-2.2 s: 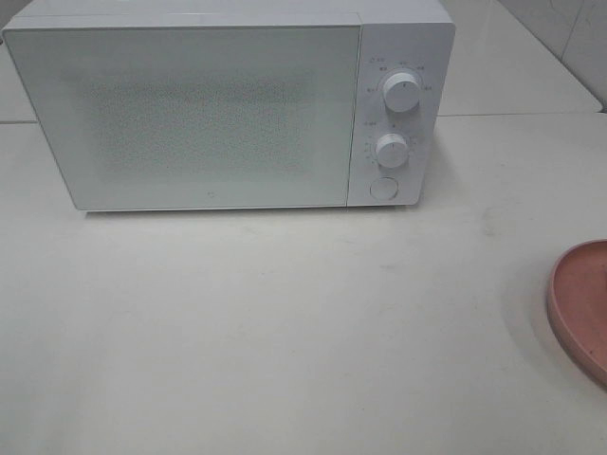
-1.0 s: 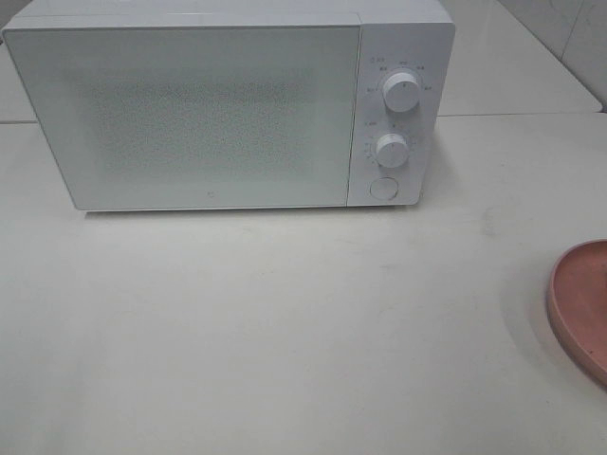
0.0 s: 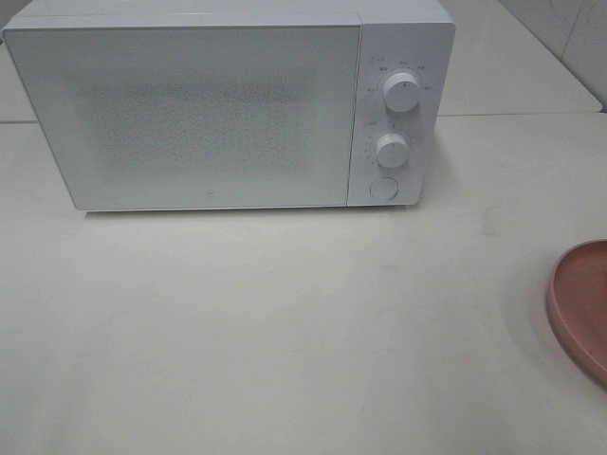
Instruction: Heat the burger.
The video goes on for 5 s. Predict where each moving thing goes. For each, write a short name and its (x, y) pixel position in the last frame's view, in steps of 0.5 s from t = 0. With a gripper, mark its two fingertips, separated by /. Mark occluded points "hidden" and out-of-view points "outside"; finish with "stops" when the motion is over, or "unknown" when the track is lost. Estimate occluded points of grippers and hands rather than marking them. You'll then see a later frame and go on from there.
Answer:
black robot gripper: outside outside outside (533, 133)/(539, 133) (496, 154)/(502, 154) (451, 197)/(457, 197) (439, 217)/(445, 217) (442, 217)/(446, 220) (444, 217)/(446, 222) (439, 216)/(440, 221) (414, 206)/(415, 211)

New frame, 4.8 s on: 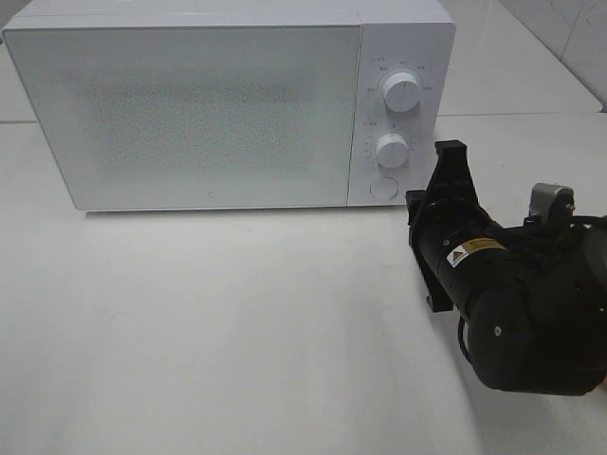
white microwave door: (194, 118) (194, 118) (194, 118) (194, 118) (194, 118) (193, 122) (177, 151) (131, 196) (116, 209) stops
black robot gripper: (422, 209)/(423, 214) (403, 202)/(403, 207) (385, 195)/(385, 200) (384, 188)/(384, 193) (389, 186)/(389, 191) (385, 185)/(385, 189) (381, 184)/(381, 189) (381, 184)/(381, 188) (383, 183)/(383, 188) (387, 187)/(388, 192) (390, 206)/(394, 209)

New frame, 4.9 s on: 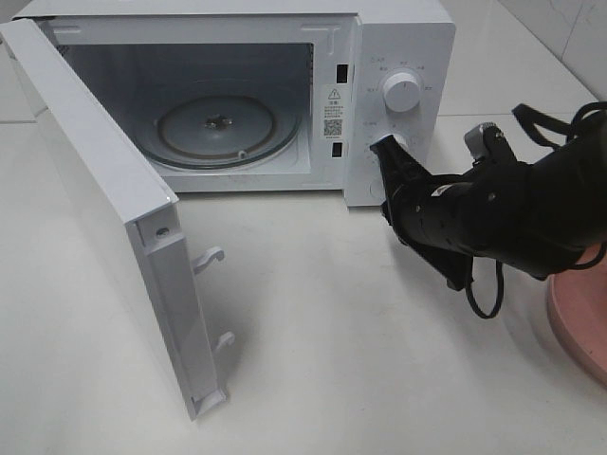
black robot gripper: (394, 197)/(396, 201) (377, 241)/(382, 243) (414, 312)/(419, 312) (515, 298)/(522, 298) (560, 286)/(590, 282) (551, 304)/(605, 295) (533, 329)/(602, 315) (525, 342)/(595, 322) (534, 339)/(582, 324) (558, 338)/(575, 330) (586, 333)/(595, 327)

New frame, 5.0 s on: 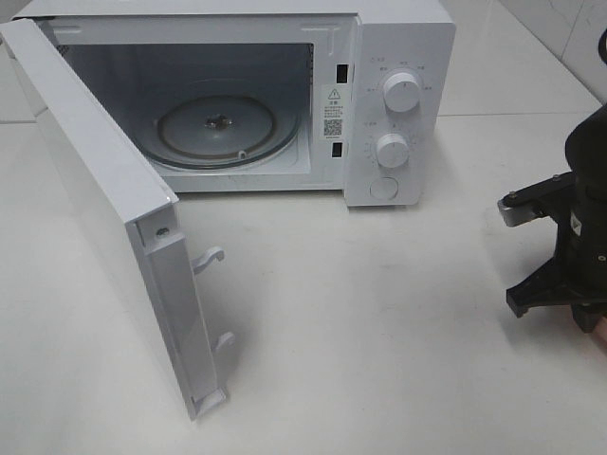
pink plate: (605, 308) (605, 308) hidden hidden (599, 282) (545, 280) (483, 273) (430, 265) (377, 259) (366, 243) (346, 220)
burger: hidden hidden hidden hidden (605, 216) (543, 218) (465, 218) (397, 220) (343, 215) (328, 203) (308, 182)
black robot gripper: (586, 333)/(595, 327) (593, 343)/(601, 337) (605, 342)/(605, 336) (581, 335)/(584, 329) (552, 333)/(558, 327) (525, 344)/(530, 337) (493, 342)/(496, 334) (462, 334)/(464, 325) (427, 322)/(429, 314) (423, 298)/(425, 289) (410, 266)/(411, 257)

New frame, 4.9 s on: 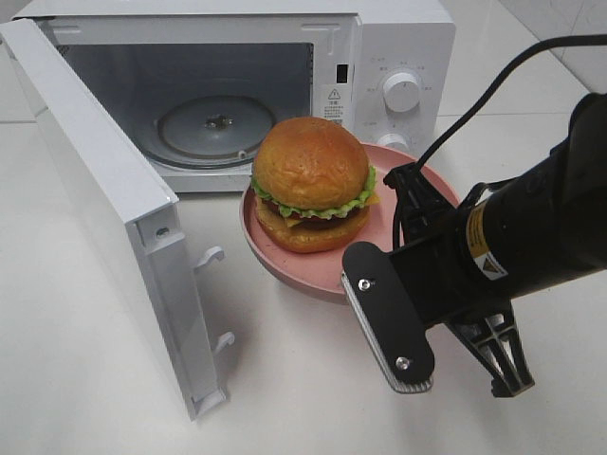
pink plate: (351, 223) (324, 208) (308, 201) (281, 187) (253, 173) (229, 157) (223, 138) (227, 127) (223, 121) (218, 119) (222, 122)
burger: (312, 185) (289, 171) (274, 166) (248, 155) (223, 145) (200, 132) (194, 110) (198, 96) (195, 89) (191, 90) (198, 94)
black robot gripper: (414, 271)/(414, 263) (396, 246)/(397, 237) (381, 239)/(382, 230) (344, 223)/(345, 215) (307, 207)/(307, 199) (272, 190)/(272, 182) (253, 169)/(253, 162) (244, 157)/(244, 149) (237, 150)/(237, 142) (233, 151)/(233, 136) (237, 162)/(237, 130)

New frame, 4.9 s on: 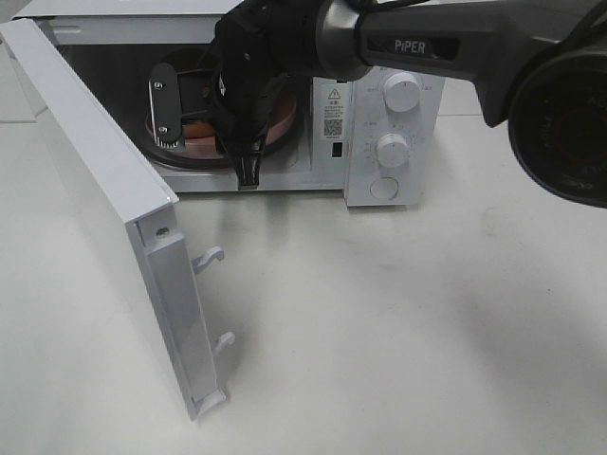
black robot gripper: (235, 158)/(235, 131) (243, 171)/(243, 129) (256, 184)/(256, 128) (295, 196)/(297, 135) (335, 208)/(339, 142) (423, 247)/(429, 183) (514, 288)/(523, 227) outside outside outside outside

